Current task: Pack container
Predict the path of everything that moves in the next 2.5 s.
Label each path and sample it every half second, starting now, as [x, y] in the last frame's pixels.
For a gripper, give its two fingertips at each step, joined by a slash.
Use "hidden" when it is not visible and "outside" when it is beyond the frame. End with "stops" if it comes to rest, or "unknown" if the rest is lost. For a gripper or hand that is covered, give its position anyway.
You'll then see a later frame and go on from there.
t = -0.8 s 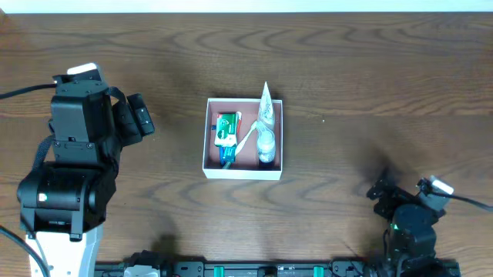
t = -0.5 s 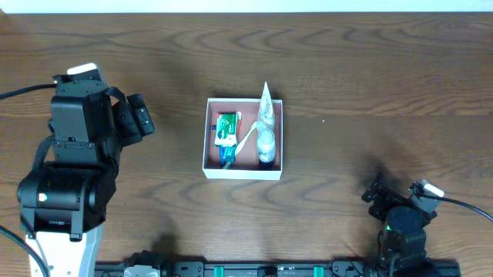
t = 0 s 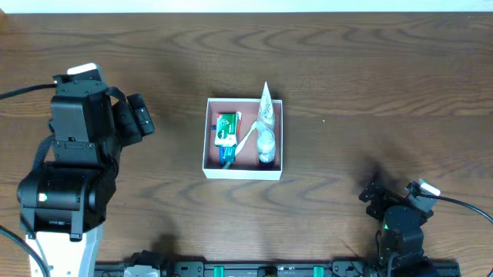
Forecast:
left gripper: [136, 112]/[139, 115] [136, 112]/[139, 115] [127, 132]/[131, 135] [155, 175]/[158, 177] [164, 186]/[167, 189] [164, 186]/[167, 188]

